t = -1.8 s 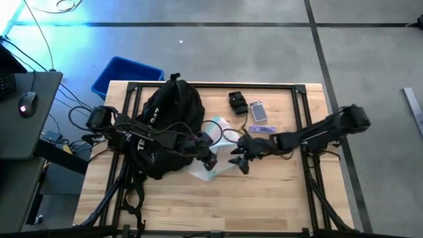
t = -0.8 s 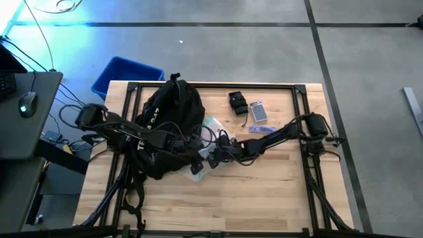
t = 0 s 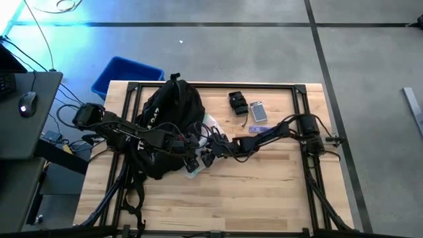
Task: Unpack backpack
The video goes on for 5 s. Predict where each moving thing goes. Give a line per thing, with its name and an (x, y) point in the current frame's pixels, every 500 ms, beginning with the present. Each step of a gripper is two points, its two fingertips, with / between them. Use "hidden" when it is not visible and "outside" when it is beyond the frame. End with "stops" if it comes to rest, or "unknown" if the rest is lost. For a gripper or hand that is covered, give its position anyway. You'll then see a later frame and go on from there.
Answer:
robot's right gripper: (201, 151)/(205, 146) (197, 154)/(197, 154) (208, 158)/(208, 158) (201, 155)/(202, 154) (197, 157)/(200, 151) (199, 159)/(199, 159) (212, 158)/(212, 158) (236, 158)/(236, 158) (237, 165)/(237, 165) (227, 168)/(229, 155) (228, 168)/(230, 161)

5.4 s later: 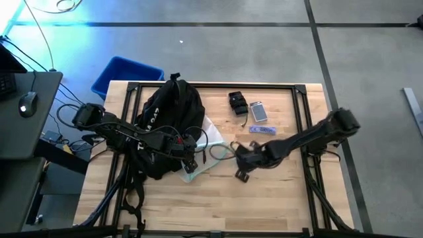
small clear bag with blue-white contents: (231, 153) (235, 122) (226, 108) (223, 106) stops
black pen: (204, 152) (204, 152) (204, 152) (205, 151) (205, 151) (209, 153) (210, 155) (211, 156) (212, 157) stops
robot's left gripper: (194, 156)/(194, 156) (194, 156)/(194, 156) (195, 157)/(195, 157) (197, 156)/(197, 156) (197, 156)/(197, 156) (202, 158)/(202, 158) (202, 161)/(202, 161) (204, 161)/(204, 161) (204, 161)/(204, 161) (203, 161)/(203, 161) (200, 160)/(200, 160)
robot's right gripper: (237, 165)/(238, 164) (233, 126)/(233, 125) (223, 112)/(225, 110) (226, 108)/(231, 102) (223, 118)/(227, 110) (218, 161)/(222, 152) (209, 161)/(216, 155) (208, 159)/(214, 151) (208, 159)/(212, 152) (212, 159)/(215, 154) (219, 162)/(219, 161)

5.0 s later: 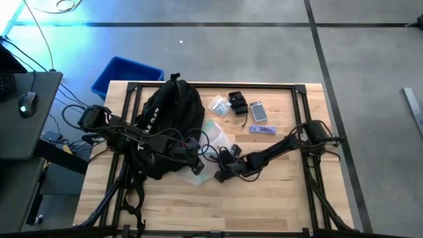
white mesh pouch with teal zipper: (205, 152) (207, 154) (208, 155) (209, 155) (210, 154) (210, 153) (210, 154) (211, 158) (213, 157) (212, 153) (209, 149)
black pen: (214, 159) (220, 160) (240, 171) (236, 151) (226, 123) (220, 117) (220, 116) (222, 117) (223, 118) (222, 118) (218, 114)
robot's left gripper: (200, 160)/(200, 160) (205, 162)/(205, 162) (205, 160)/(205, 160) (205, 164)/(205, 164) (205, 154)/(205, 154) (206, 147)/(206, 147) (206, 148)/(206, 148) (217, 158)/(217, 158) (217, 153)/(217, 153) (217, 150)/(217, 150) (216, 148)/(216, 148)
robot's right gripper: (219, 162)/(219, 161) (225, 162)/(225, 162) (249, 179)/(249, 179) (253, 139)/(253, 139) (234, 121)/(235, 120) (223, 111)/(225, 104) (229, 161)/(226, 152) (224, 167)/(226, 159) (220, 180)/(223, 172) (219, 161)/(222, 154) (219, 152)/(219, 144)

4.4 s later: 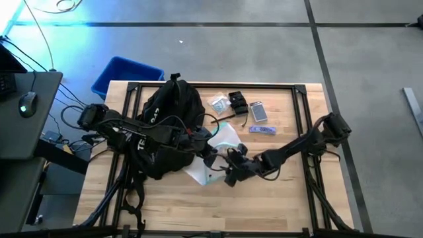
white mesh pouch with teal zipper: (212, 154) (209, 150) (207, 147) (205, 145) (204, 145) (202, 145) (203, 145) (204, 144) (205, 147) (204, 150) (204, 153)
black pen: (223, 118) (219, 115) (216, 112) stops
robot's left gripper: (217, 150)/(217, 150) (216, 149)/(216, 149) (211, 146)/(211, 146) (209, 145)/(209, 145) (209, 148)/(209, 148) (209, 150)/(209, 150) (204, 146)/(204, 146) (205, 143)/(205, 143) (208, 151)/(208, 151) (208, 156)/(208, 156) (204, 157)/(204, 157)
robot's right gripper: (220, 165)/(223, 158) (219, 154)/(219, 146) (215, 142)/(217, 134) (214, 139)/(219, 128) (210, 135)/(217, 126) (208, 132)/(211, 128) (214, 141)/(215, 137) (236, 151)/(237, 150) (229, 154)/(229, 149) (206, 165)/(204, 155) (213, 163)/(211, 154)

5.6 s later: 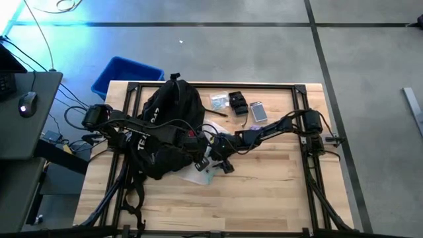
white mesh pouch with teal zipper: (203, 153) (203, 152) (204, 151) (204, 151) (206, 153) (207, 155) (207, 159) (202, 163) (199, 165) (200, 163) (199, 161)
small white block: hidden hidden hidden (242, 138) (235, 121) (229, 129) stops
robot's left gripper: (203, 156)/(203, 156) (204, 155)/(204, 155) (204, 151)/(204, 151) (213, 154)/(213, 154) (213, 156)/(213, 156) (217, 155)/(217, 155) (218, 163)/(218, 163) (216, 166)/(216, 166) (212, 168)/(212, 168) (208, 163)/(208, 163) (208, 157)/(208, 157)
robot's right gripper: (212, 167)/(208, 158) (211, 168)/(209, 163) (224, 162)/(223, 157) (245, 143)/(247, 138) (232, 120)/(237, 114) (233, 149)/(232, 140) (227, 163)/(227, 152) (208, 162)/(210, 152) (207, 158)/(209, 151) (214, 159)/(214, 159) (225, 159)/(225, 159)

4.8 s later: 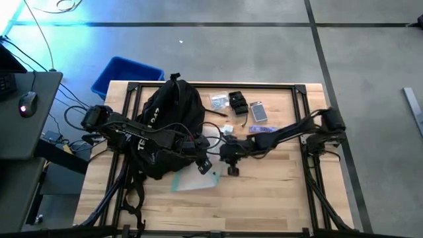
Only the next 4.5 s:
white mesh pouch with teal zipper: (199, 161) (200, 161) (201, 161) (202, 164) (204, 171) (205, 178) (208, 163) (212, 155) stops
clear packet with pinkish contents: (217, 161) (221, 142) (226, 122) (229, 111) stops
robot's left gripper: (208, 158)/(208, 158) (209, 157)/(209, 157) (210, 164)/(210, 164) (210, 164)/(210, 164) (210, 167)/(210, 167) (199, 177)/(199, 177) (202, 163)/(202, 163) (213, 162)/(213, 162) (220, 164)/(220, 164) (220, 165)/(220, 165)
robot's right gripper: (219, 160)/(219, 160) (239, 154)/(239, 154) (240, 129)/(240, 129) (233, 110)/(234, 109) (237, 112)/(242, 105) (237, 149)/(236, 139) (249, 122)/(254, 112) (261, 121)/(269, 116) (258, 103)/(265, 97) (251, 112)/(264, 105)

